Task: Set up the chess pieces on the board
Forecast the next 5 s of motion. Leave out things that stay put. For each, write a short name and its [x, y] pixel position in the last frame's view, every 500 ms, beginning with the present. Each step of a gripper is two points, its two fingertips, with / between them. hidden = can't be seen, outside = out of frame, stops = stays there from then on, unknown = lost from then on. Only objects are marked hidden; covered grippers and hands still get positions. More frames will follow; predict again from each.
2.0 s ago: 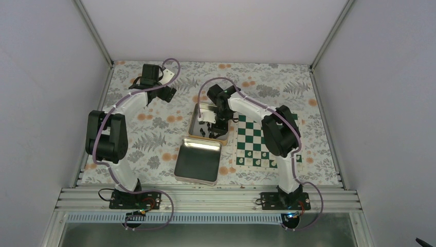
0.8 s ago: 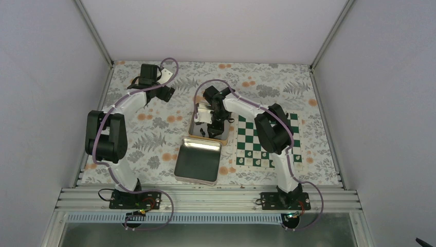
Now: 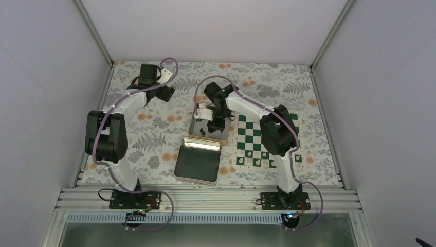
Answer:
black chess rook: [211, 131] hidden hidden hidden hidden [294, 116] [294, 116] [294, 116] hidden [294, 116] [294, 116]
robot's right gripper: [211, 131]/[211, 129] [241, 102]/[242, 100] [291, 104]/[292, 103] [297, 112]/[298, 112] [295, 116]/[296, 116] [295, 116]/[296, 115] [295, 117]/[300, 114] [260, 89]/[264, 83] [207, 115]/[208, 109] [203, 125]/[203, 119] [202, 132]/[202, 126]

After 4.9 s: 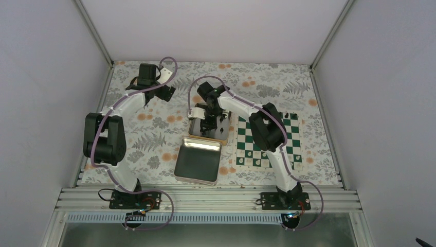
black chess pawn: [202, 130] [202, 130] hidden hidden hidden hidden hidden [242, 118] stops
robot's right gripper: [202, 132]/[203, 126] [202, 132]/[202, 127] [201, 130]/[201, 128] [201, 128]/[201, 128] [211, 105]/[211, 104] [237, 114]/[237, 113] [241, 115]/[242, 115] [243, 117]/[243, 116] [243, 118]/[243, 117] [243, 114]/[244, 111] [218, 106]/[220, 101]

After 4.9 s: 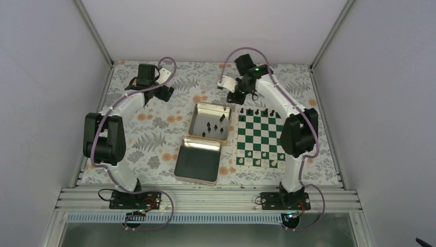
black chess pawn: [208, 124] [208, 124] [208, 124] [208, 124] [208, 124] hidden hidden hidden [249, 119] stops
robot's right gripper: [228, 102]/[229, 98] [210, 118]/[211, 114] [209, 121]/[210, 118] [208, 123]/[209, 119] [208, 123]/[208, 122] [214, 110]/[214, 109] [250, 101]/[251, 100] [251, 114]/[251, 114] [249, 117]/[249, 116] stops

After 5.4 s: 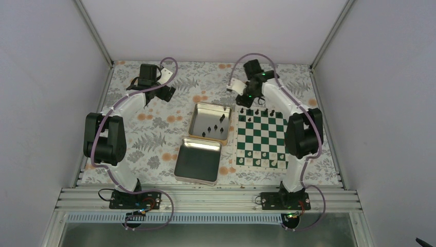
black chess pawn: [215, 127] [215, 127] [215, 127] hidden hidden hidden hidden [258, 119] stops
robot's right gripper: [237, 105]/[240, 100] [219, 119]/[221, 114] [215, 125]/[217, 121] [215, 128]/[216, 125] [217, 122]/[218, 121] [253, 101]/[253, 100] [258, 114]/[258, 113] [258, 117]/[259, 116] [258, 119]/[258, 118] [257, 120]/[259, 118] [225, 109]/[227, 105]

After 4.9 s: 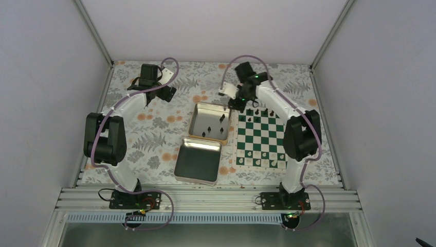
black chess pawn: [209, 129] [209, 129] [209, 129] hidden hidden hidden hidden [265, 119] stops
robot's right gripper: [230, 108]/[232, 104] [212, 125]/[213, 121] [209, 130]/[210, 125] [210, 129]/[210, 128] [217, 114]/[217, 114] [256, 109]/[257, 108] [269, 118]/[269, 117] [267, 118]/[268, 117] [265, 120]/[266, 119] stops

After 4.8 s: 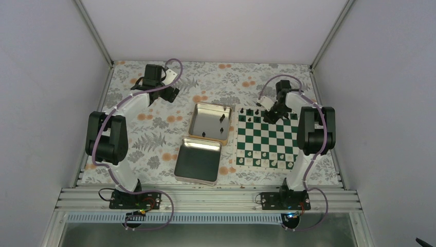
robot's right gripper: [265, 121]/[267, 120] [265, 122]/[267, 121] [269, 116]/[272, 113] [231, 106]/[233, 101] [219, 121]/[221, 117] [220, 120]/[221, 115] [220, 119]/[221, 115] [220, 120]/[221, 117] [221, 118]/[221, 117] [251, 98]/[251, 97] [273, 119]/[274, 119]

